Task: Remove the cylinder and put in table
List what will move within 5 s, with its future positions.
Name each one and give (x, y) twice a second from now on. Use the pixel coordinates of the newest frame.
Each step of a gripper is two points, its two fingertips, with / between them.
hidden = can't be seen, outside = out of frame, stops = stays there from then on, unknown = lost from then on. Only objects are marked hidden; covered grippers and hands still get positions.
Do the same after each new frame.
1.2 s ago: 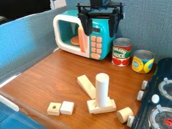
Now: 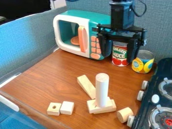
tall white cylinder: (102, 90) (102, 90) (102, 91) (103, 89) (104, 86) (102, 82) (89, 75) (75, 68) (61, 66) (67, 66) (69, 68)
black robot gripper: (106, 57)/(130, 62) (95, 61)/(119, 68) (94, 71)/(117, 78) (97, 77)/(118, 82) (98, 74)/(116, 79) (97, 71)/(111, 74) (83, 65)/(97, 66) (69, 59)/(82, 57) (55, 57)/(69, 55) (61, 58)/(74, 56) (62, 61)/(75, 58)

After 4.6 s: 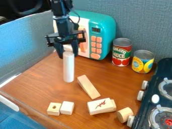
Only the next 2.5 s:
tall white cylinder: (69, 67) (70, 70) (71, 75) (72, 78) stops
black robot gripper: (62, 58)/(76, 56) (63, 62)/(75, 60) (65, 68)/(77, 66) (67, 70)/(83, 68) (78, 54)/(98, 54) (87, 41)/(110, 43)

